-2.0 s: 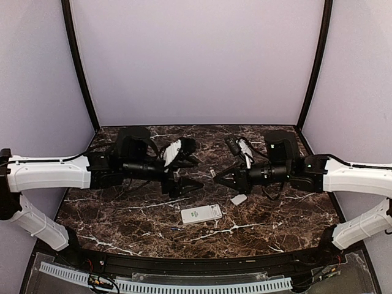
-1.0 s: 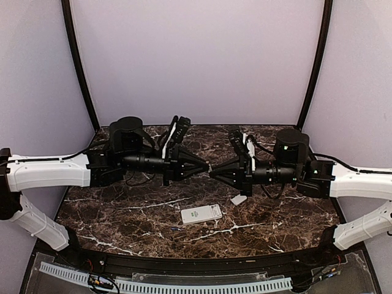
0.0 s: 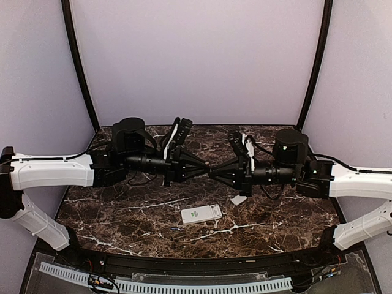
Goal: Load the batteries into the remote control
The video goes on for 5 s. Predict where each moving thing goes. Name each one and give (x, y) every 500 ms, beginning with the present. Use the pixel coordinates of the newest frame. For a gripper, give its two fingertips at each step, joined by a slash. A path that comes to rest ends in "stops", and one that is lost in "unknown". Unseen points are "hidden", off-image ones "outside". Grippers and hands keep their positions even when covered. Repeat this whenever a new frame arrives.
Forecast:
small battery: (209, 168) (209, 169) (209, 171) (211, 171) (218, 174) (230, 206) (237, 225) (239, 224) (241, 222) (239, 222) (225, 203)
robot's left gripper: (209, 167)/(210, 169) (210, 168)/(210, 170) (210, 171)/(210, 173) (210, 171)/(210, 173) (201, 170)/(207, 187) (187, 198)/(194, 217) (185, 201)/(191, 221) (185, 200)/(191, 220) (185, 199)/(191, 220) (184, 199)/(189, 220) (184, 200)/(188, 224)
robot's right gripper: (209, 175)/(210, 174) (210, 183)/(213, 173) (209, 183)/(211, 176) (208, 179)/(208, 177) (215, 179)/(216, 178) (228, 203)/(230, 203) (239, 226)/(242, 225) (236, 225)/(244, 221) (237, 222)/(241, 220) (238, 222)/(239, 221) (221, 197)/(223, 197)

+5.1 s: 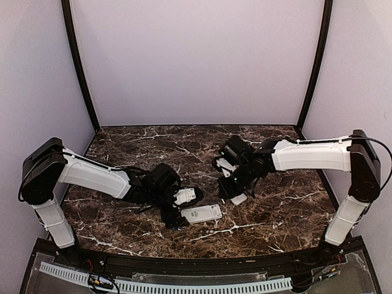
small battery: (222, 200) (221, 202) (219, 206) (216, 209) (217, 211) stops
robot's left gripper: (184, 201)/(188, 224) (189, 208)/(191, 223) stops
robot's right gripper: (220, 196)/(221, 196) (219, 197)/(220, 197) (215, 199)/(216, 198) (214, 204)/(215, 204) (215, 205)/(216, 205) (216, 207)/(217, 207) (217, 207)/(218, 207) (218, 207)/(222, 206) (218, 207)/(221, 206) (219, 210)/(224, 207) (219, 203)/(224, 201)

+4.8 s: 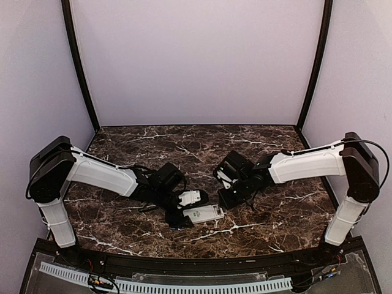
robot's right gripper: (220, 205)/(226, 202) (215, 198)/(219, 196) (215, 201)/(218, 200) (214, 203)/(216, 202) (214, 204)/(216, 204) (216, 208)/(219, 206) (219, 209)/(224, 208) (216, 208)/(219, 207) (216, 211)/(219, 210) stops

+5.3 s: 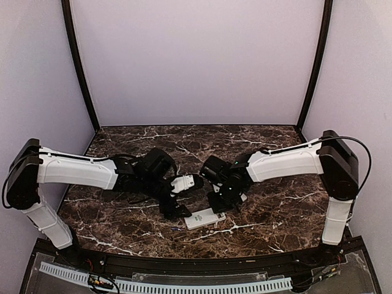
small battery: (219, 214) (219, 214) (219, 214) (220, 214) hidden (242, 216) (242, 216) (242, 216) (243, 215) (234, 209) (227, 207)
robot's left gripper: (186, 196)/(190, 215) (184, 194)/(188, 213) (183, 195)/(187, 214) (183, 195)/(187, 215) (183, 195)/(187, 215) (183, 195)/(187, 214) (183, 195)/(187, 214) (183, 195)/(187, 215) (184, 198)/(189, 220) (193, 209)/(197, 233) (193, 215)/(197, 234)
robot's right gripper: (218, 210)/(219, 210) (216, 210)/(218, 209) (217, 213)/(220, 212) (217, 213)/(219, 213) (217, 203)/(218, 203) (241, 211)/(242, 211) (238, 217)/(243, 215) (238, 214)/(242, 213) (240, 213)/(241, 213) (233, 207)/(234, 206) (217, 199)/(218, 199)

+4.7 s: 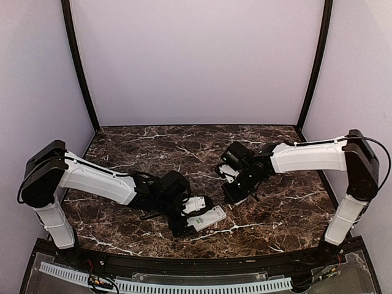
small battery: (230, 206) (226, 207) (221, 209) (222, 211) (223, 214) (224, 216) (224, 216) (224, 216) (224, 216) (220, 208) (215, 197)
robot's right gripper: (226, 201)/(227, 201) (215, 199)/(216, 199) (217, 202)/(218, 202) (220, 205)/(221, 205) (221, 209)/(222, 208) (221, 210)/(222, 210) (222, 211)/(223, 211) (223, 211)/(224, 211) (223, 212)/(224, 212) (223, 215)/(226, 214) (226, 212)/(230, 210)

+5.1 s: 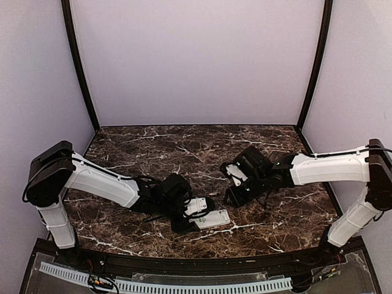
small battery: (214, 194) (213, 190) (214, 190) hidden hidden hidden (226, 205) (224, 213) stops
robot's right gripper: (225, 202)/(231, 199) (206, 184)/(212, 175) (212, 194)/(214, 184) (210, 193)/(211, 187) (213, 191)/(213, 190) (220, 191)/(221, 190) (224, 203)/(225, 203) (221, 206)/(222, 206) stops

